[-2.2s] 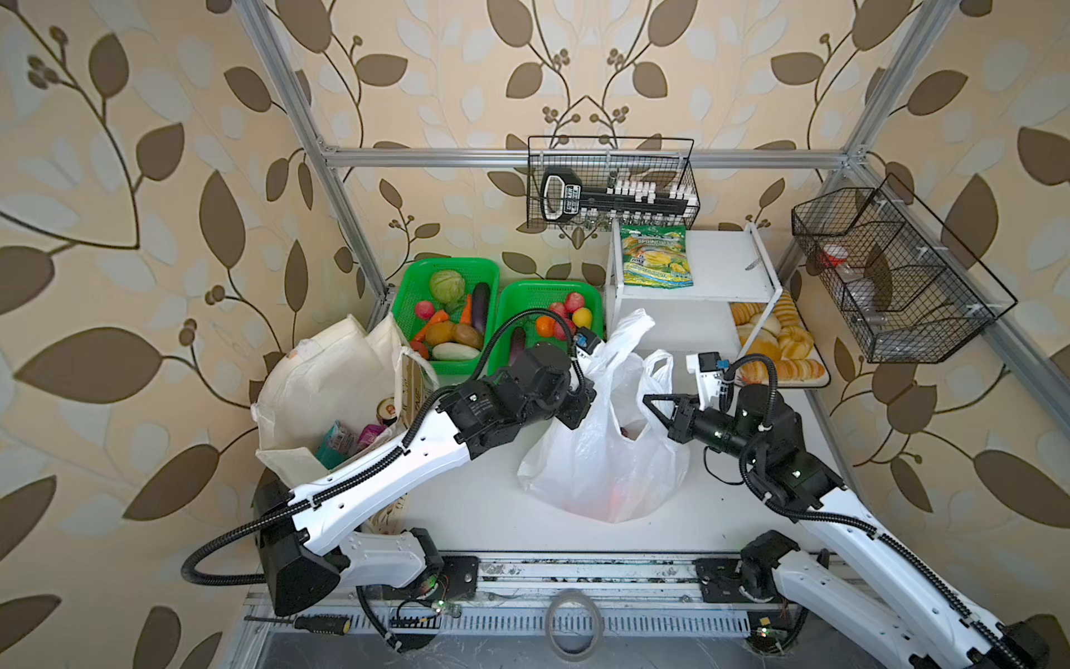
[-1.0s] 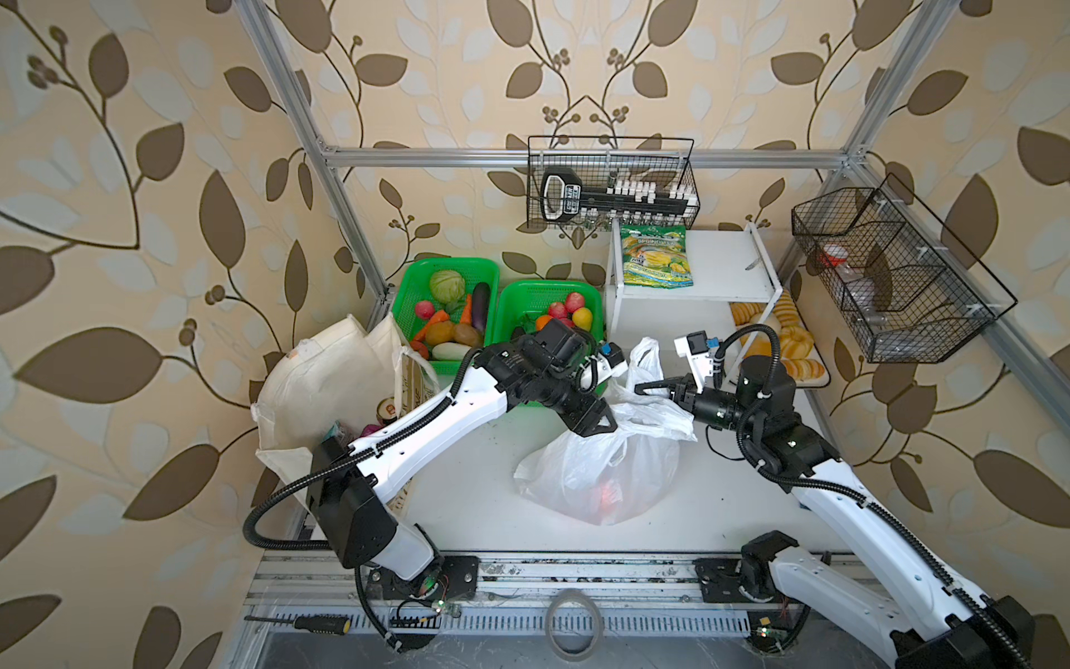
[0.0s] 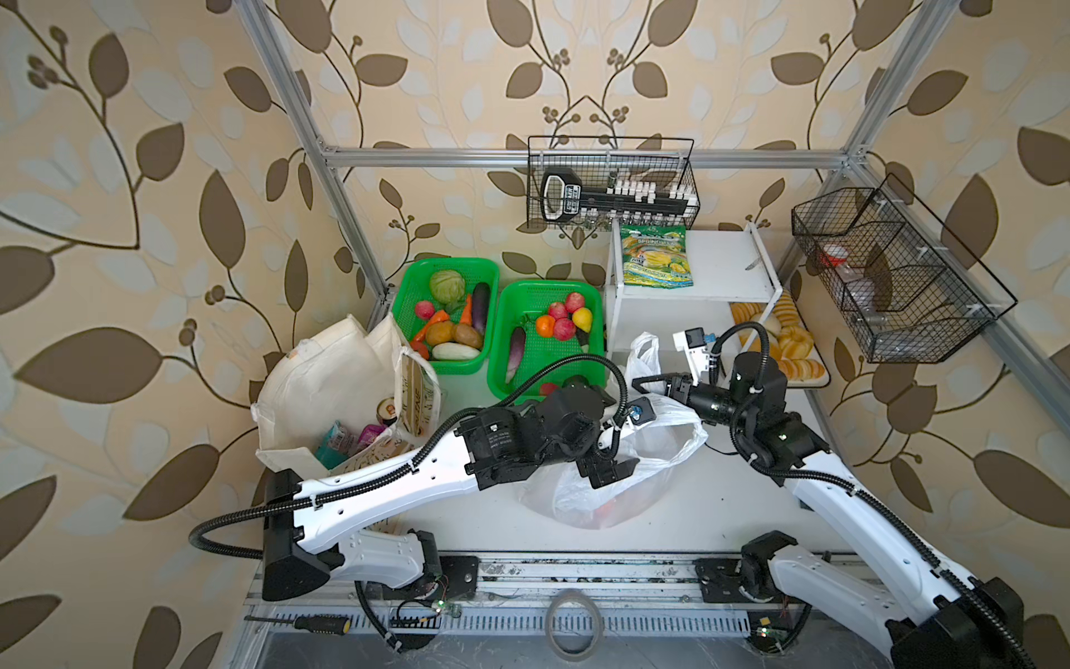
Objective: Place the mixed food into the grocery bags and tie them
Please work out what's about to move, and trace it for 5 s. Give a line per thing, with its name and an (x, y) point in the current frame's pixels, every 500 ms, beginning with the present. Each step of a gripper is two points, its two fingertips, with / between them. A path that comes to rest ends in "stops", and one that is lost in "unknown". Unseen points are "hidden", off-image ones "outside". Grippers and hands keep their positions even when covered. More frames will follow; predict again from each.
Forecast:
robot's left gripper: (615, 405)/(636, 460) (618, 418)/(634, 475) (620, 430)/(621, 431) (606, 418)/(606, 419) (605, 425)/(606, 426) (609, 425)/(609, 426) (609, 422)/(609, 422) (610, 420)/(611, 421) (610, 421)/(610, 421) (594, 405)/(607, 421) (600, 390)/(623, 424)
robot's right gripper: (633, 382)/(634, 382) (633, 381)/(633, 381) (633, 385)/(633, 385) (628, 400)/(628, 399) (624, 410)/(627, 402) (633, 424)/(638, 399) (636, 433)/(639, 401) (621, 427)/(625, 396) (616, 405)/(618, 395) (617, 396)/(617, 396) (618, 393)/(618, 392)

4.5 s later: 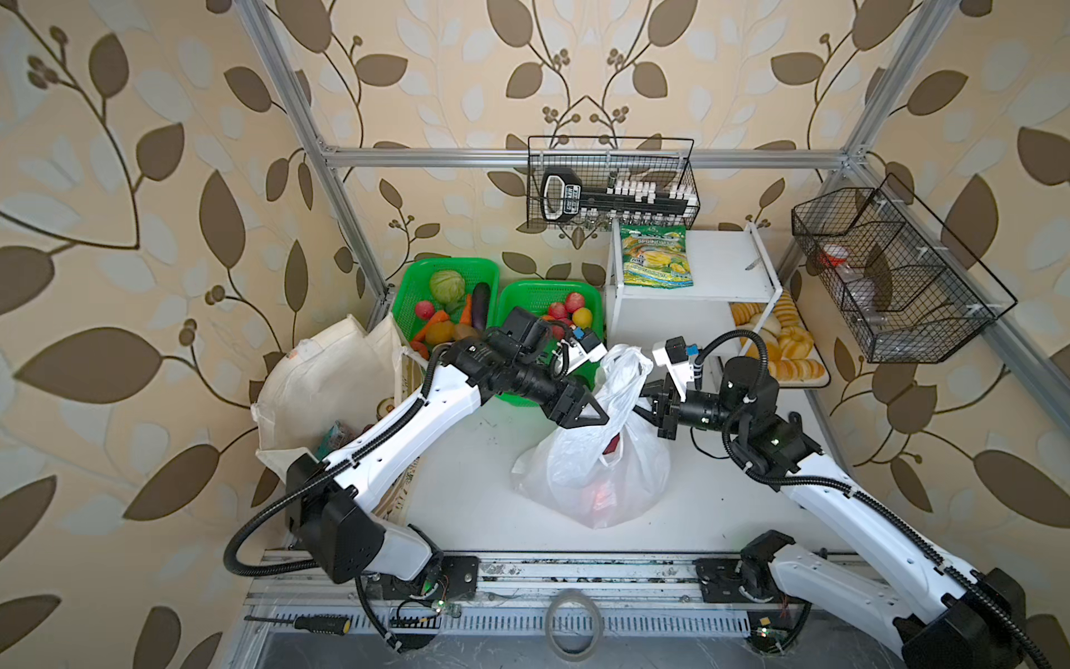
robot's left gripper: (594, 405)/(607, 421) (600, 390)/(623, 424) (606, 399)/(607, 400) (606, 408)/(607, 409) (599, 417)/(600, 418) (601, 420)/(602, 421) (604, 419)/(604, 420) (605, 420)/(605, 421) (602, 417)/(603, 418) (605, 411)/(607, 417) (571, 361)/(600, 396)
robot's right gripper: (617, 396)/(617, 396) (618, 393)/(618, 392) (620, 395)/(621, 392) (630, 396)/(630, 395) (628, 409)/(629, 405) (624, 426)/(626, 396) (629, 419)/(640, 379) (618, 419)/(623, 376) (614, 414)/(613, 390) (616, 404)/(616, 400) (618, 400)/(618, 398)

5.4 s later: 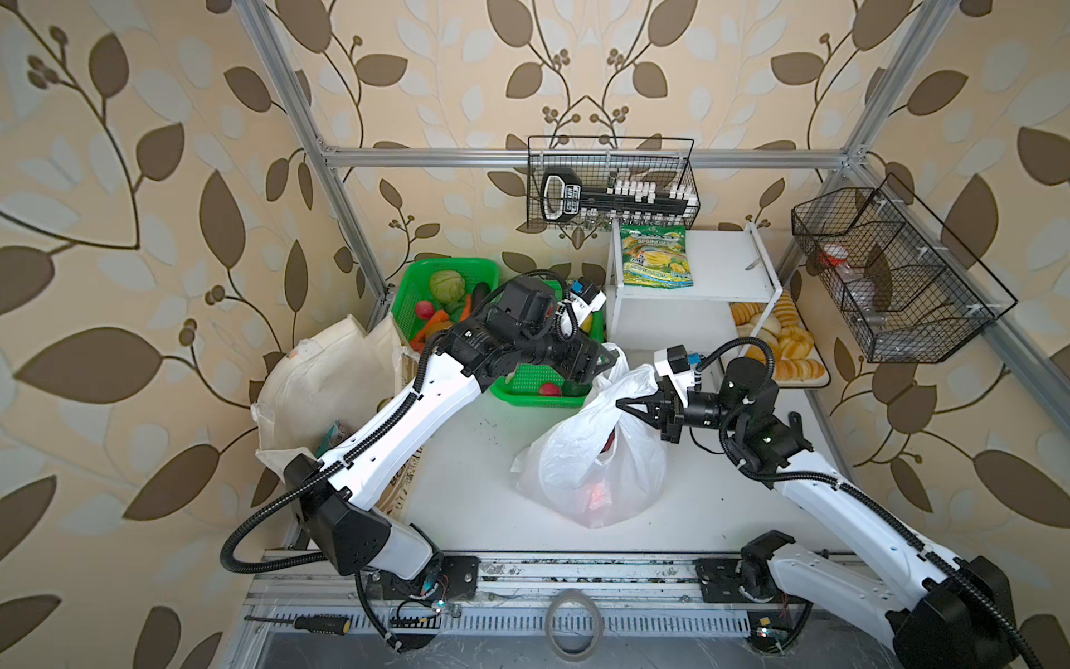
robot's left gripper: (590, 344)/(615, 362) (595, 358)/(596, 358) (607, 387)/(609, 389) (602, 403)/(603, 404) (602, 402)/(603, 402) (603, 404)/(604, 404) (606, 419)/(607, 419) (608, 425)/(609, 425) stops
robot's right gripper: (617, 403)/(617, 400) (621, 382)/(622, 382) (622, 374)/(623, 374) (619, 385)/(622, 384) (614, 402)/(622, 391) (612, 385)/(615, 382) (621, 372)/(623, 371) (620, 377)/(622, 376) (617, 399)/(624, 384) (615, 395)/(621, 367) (606, 389)/(606, 383)

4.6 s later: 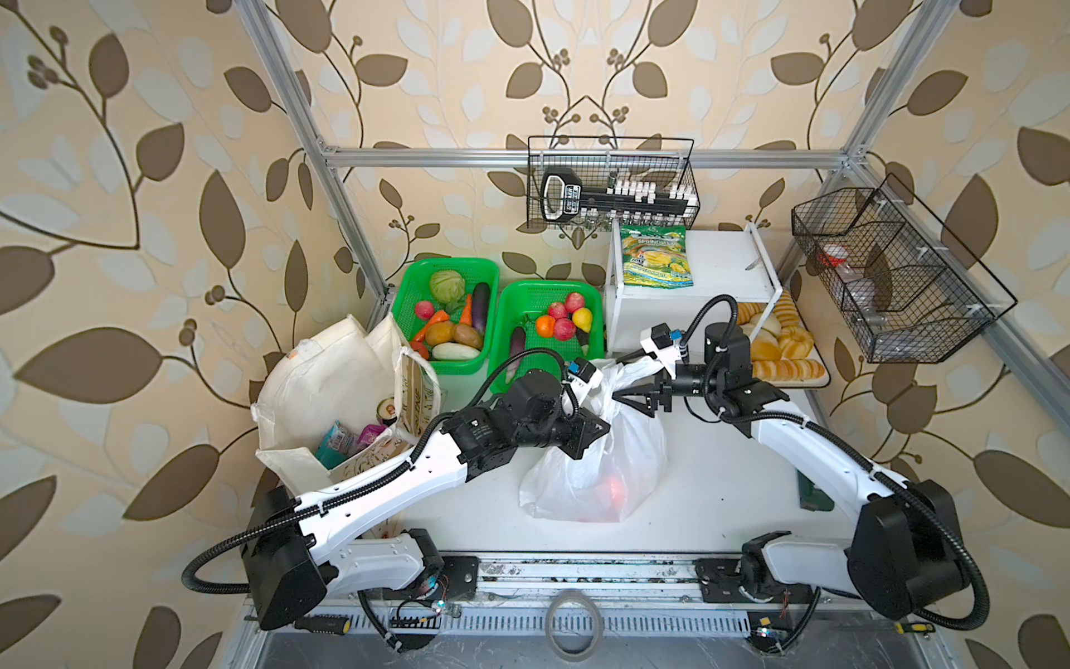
white plastic grocery bag: (597, 450) (597, 453) (606, 445) (615, 447) stops
robot's left gripper: (608, 427)/(609, 428) (607, 428)/(608, 428) (615, 411)/(616, 412) (623, 425)/(624, 425) (628, 439)/(629, 440) (628, 451)/(632, 453) (628, 453)/(631, 455) (604, 429)/(630, 451) (633, 417)/(640, 421) (628, 435)/(629, 436) (631, 438)/(631, 439)
robot's right gripper: (613, 394)/(618, 363) (609, 387)/(609, 386) (642, 383)/(642, 382) (646, 396)/(650, 395) (640, 410)/(651, 403) (639, 414)/(649, 409) (634, 412)/(641, 410) (640, 405)/(643, 403) (641, 405)/(644, 403) (639, 412)/(647, 403) (627, 416)/(639, 410)

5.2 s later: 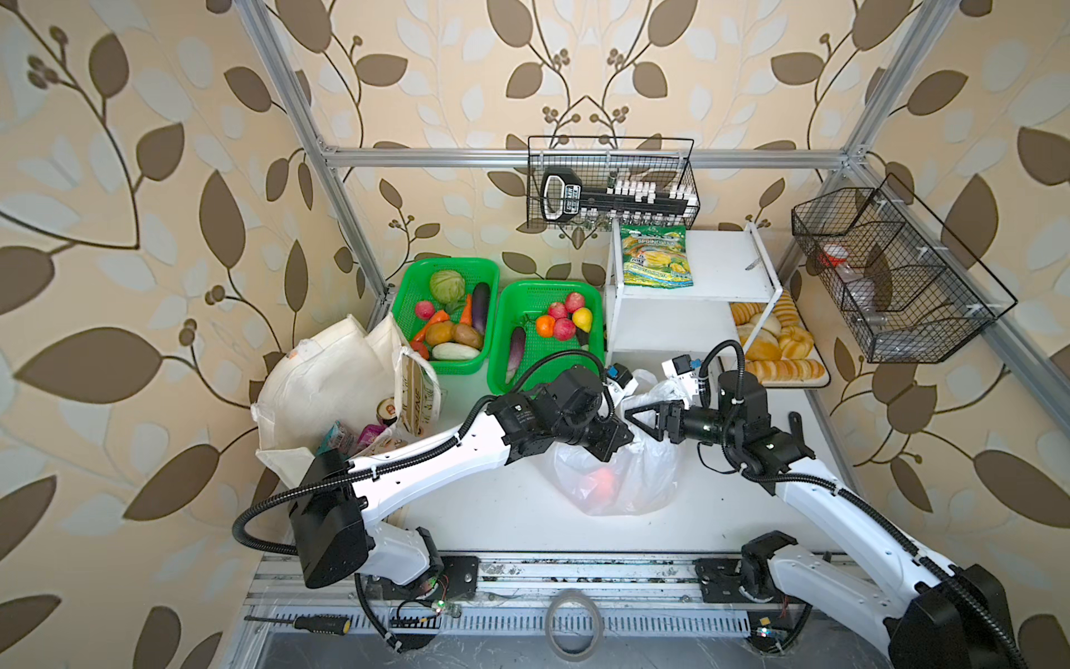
robot's left gripper: (631, 438)/(632, 438) (635, 443)/(636, 444) (609, 419)/(637, 444) (613, 383)/(644, 419) (629, 398)/(645, 427) (635, 413)/(635, 414) (627, 408)/(628, 409) (627, 408)/(628, 409) (626, 409)/(627, 410) (617, 400)/(618, 401) (605, 379)/(606, 380)
robot's right gripper: (626, 414)/(639, 409) (621, 413)/(635, 409) (638, 398)/(640, 397) (638, 396)/(640, 395) (638, 394)/(639, 393) (639, 396)/(642, 394) (642, 424)/(649, 411) (625, 424)/(638, 407) (616, 418)/(631, 404) (637, 410)/(639, 409) (620, 434)/(621, 433)

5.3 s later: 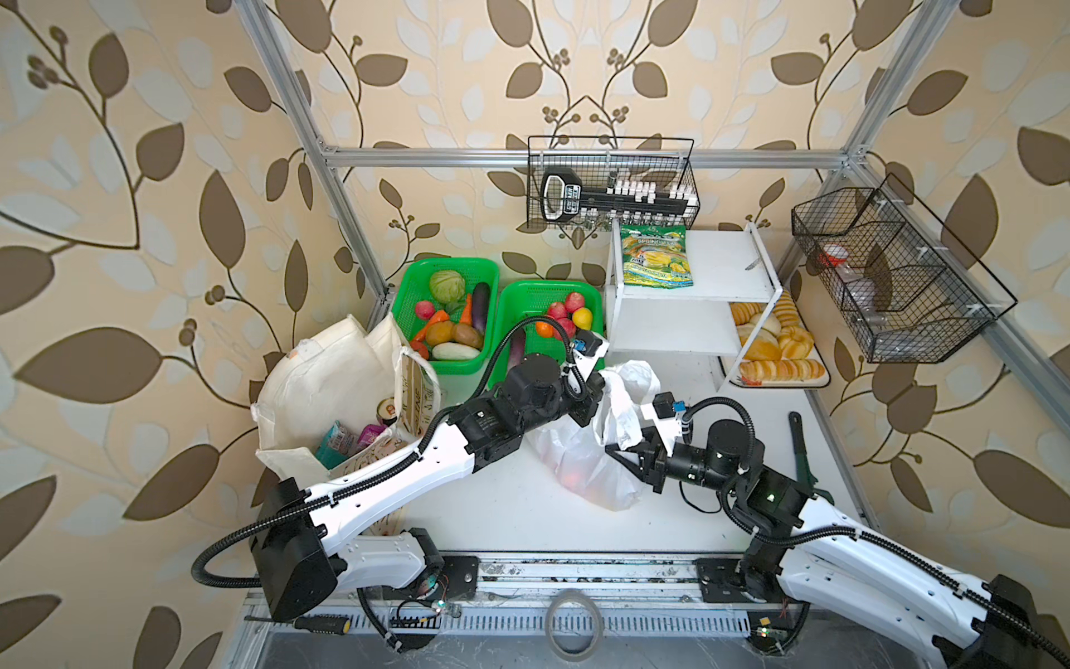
white plastic grocery bag: (600, 435) (604, 428) (607, 428) (607, 437) (609, 441) (610, 440) (612, 438) (616, 440) stops
robot's left gripper: (608, 374)/(609, 375) (606, 376)/(607, 377) (610, 377)/(611, 378) (617, 380)/(618, 381) (621, 383)/(622, 384) (622, 383)/(623, 384) (624, 383)/(624, 383) (607, 373)/(628, 397) (589, 394)/(616, 418) (615, 437)/(641, 456) (631, 430)/(632, 431)
robot's right gripper: (606, 448)/(611, 439) (655, 423)/(667, 406) (631, 393)/(633, 392) (610, 424)/(613, 420) (630, 401)/(636, 399) (627, 395)/(630, 399) (618, 396)/(618, 397) (632, 397)/(632, 397) (642, 395)/(642, 396) (643, 395)/(643, 395) (650, 398)/(651, 398)

